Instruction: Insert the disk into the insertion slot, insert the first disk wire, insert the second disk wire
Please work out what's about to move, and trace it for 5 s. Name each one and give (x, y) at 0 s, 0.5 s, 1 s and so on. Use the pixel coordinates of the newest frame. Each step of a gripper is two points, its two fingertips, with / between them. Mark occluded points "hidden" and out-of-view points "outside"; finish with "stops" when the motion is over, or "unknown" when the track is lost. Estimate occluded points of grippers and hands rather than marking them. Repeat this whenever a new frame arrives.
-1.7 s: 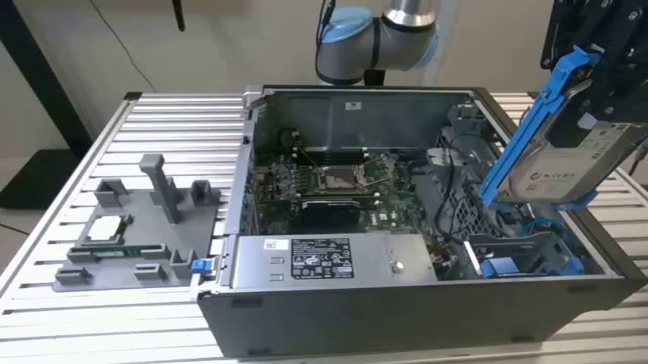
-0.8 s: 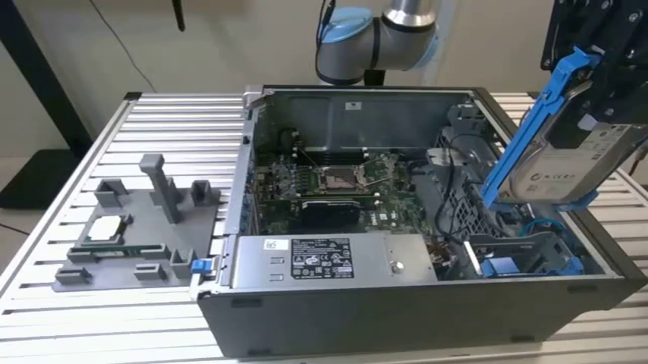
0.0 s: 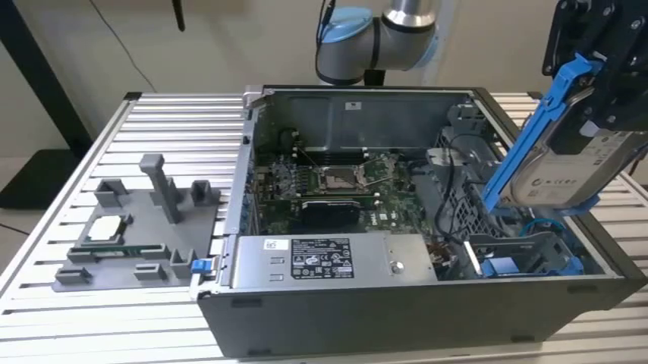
hard disk in blue caddy: (584, 144) (585, 147) (585, 150) (582, 155) (579, 161) (577, 166) (574, 172) (573, 175) (573, 176) stops
gripper: (556, 142)/(556, 142) (556, 146)/(556, 146) (556, 147)/(556, 147) (556, 148)/(556, 148) (555, 155)/(555, 155) (551, 164)/(551, 164) (547, 171)/(547, 171) (545, 175)/(545, 175) stops

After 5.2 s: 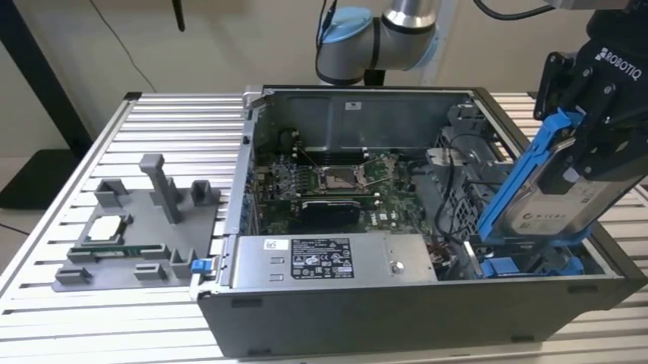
hard disk in blue caddy: (571, 182) (568, 187) (564, 194) (562, 198) (560, 202) (558, 206) (556, 209) (552, 215) (546, 222) (542, 228) (540, 231)
gripper: (545, 181)/(545, 181) (542, 186)/(542, 186) (540, 190)/(540, 190) (537, 195)/(537, 195) (535, 198)/(535, 198) (533, 201)/(533, 201) (530, 205)/(530, 205) (526, 211)/(526, 211) (522, 217)/(522, 217) (518, 222)/(518, 222) (516, 225)/(516, 225)

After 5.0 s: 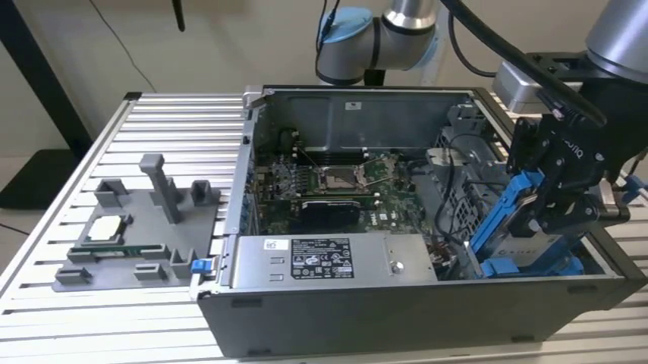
hard disk in blue caddy: (540, 231) (516, 256) (501, 272) stops
gripper: (516, 225)/(516, 225) (512, 210)/(526, 235) (506, 187)/(543, 250) (508, 182)/(546, 246) (509, 176)/(548, 239) (505, 170)/(542, 229) (503, 164)/(539, 221) (505, 159)/(540, 215) (504, 157)/(538, 211) stops

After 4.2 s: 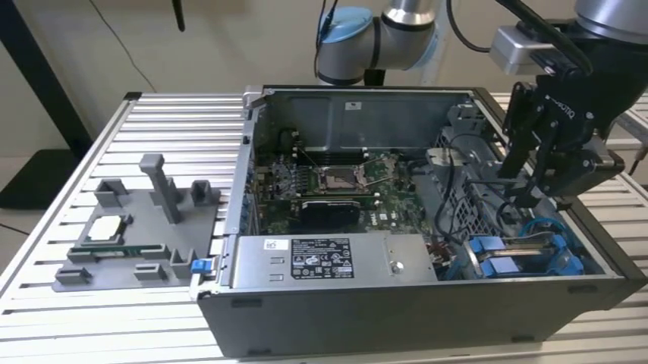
gripper: (503, 157)/(539, 212) (502, 158)/(541, 212) (499, 157)/(542, 211) (499, 155)/(544, 209) (501, 157)/(547, 212) (502, 159)/(548, 215) (503, 160)/(549, 215) (518, 192)/(518, 192) (517, 191)/(517, 191) (517, 192)/(517, 192) (521, 198)/(521, 198)

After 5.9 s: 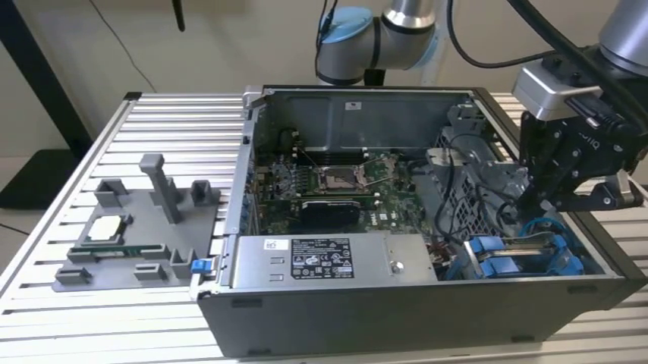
gripper: (529, 209)/(529, 209) (530, 212)/(530, 212) (531, 215)/(531, 215) (535, 217)/(535, 217) (539, 220)/(539, 220) (539, 222)/(539, 222) (538, 224)/(538, 224) (546, 226)/(546, 226) stops

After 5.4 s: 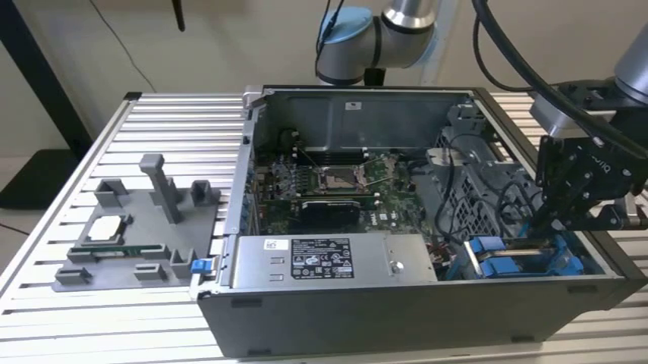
gripper: (541, 229)/(541, 229) (540, 230)/(540, 230) (539, 231)/(539, 231) (538, 231)/(538, 231) (536, 234)/(536, 234) (524, 200)/(562, 259) (529, 194)/(568, 253) (531, 189)/(571, 248) (534, 185)/(575, 244) (535, 182)/(576, 241) (535, 179)/(576, 238)

